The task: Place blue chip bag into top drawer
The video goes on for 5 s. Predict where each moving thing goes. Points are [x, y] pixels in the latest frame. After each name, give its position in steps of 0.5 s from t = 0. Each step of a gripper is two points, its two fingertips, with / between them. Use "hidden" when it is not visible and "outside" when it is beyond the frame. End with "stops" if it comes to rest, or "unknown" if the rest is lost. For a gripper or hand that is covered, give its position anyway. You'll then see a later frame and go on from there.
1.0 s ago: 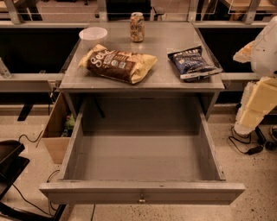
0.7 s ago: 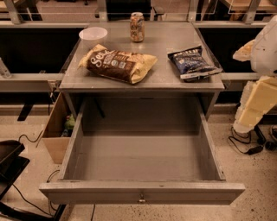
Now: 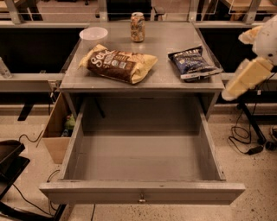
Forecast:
blue chip bag: [192, 63] [192, 63] [192, 63] [192, 63] [192, 63] [192, 63] [192, 63] [192, 62] [192, 60] [186, 60] [179, 74]
white robot gripper with yellow fingers: [226, 96]/[240, 38] [217, 74]/[242, 24] [211, 71]/[237, 26] [202, 70]/[227, 32] [188, 70]/[215, 41] [184, 72]/[207, 47] [184, 70]/[200, 53] [187, 68]/[194, 58] [188, 63]/[193, 57] [184, 62]/[187, 55] [178, 76]/[182, 68]

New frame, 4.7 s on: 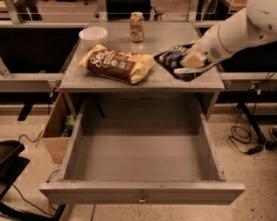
blue chip bag: [184, 62] [176, 80] [169, 94] [164, 106] [161, 120] [164, 133] [164, 136] [164, 137] [164, 141] [165, 143] [165, 143]
white robot gripper with yellow fingers: [181, 63]/[185, 57] [176, 82]/[180, 73] [171, 96]/[175, 87] [166, 109]/[170, 99] [161, 122]/[166, 112] [164, 135]/[168, 126] [164, 137]/[168, 129] [163, 140]/[168, 127] [162, 148]/[171, 122] [162, 154]/[175, 116] [169, 156]/[181, 110]

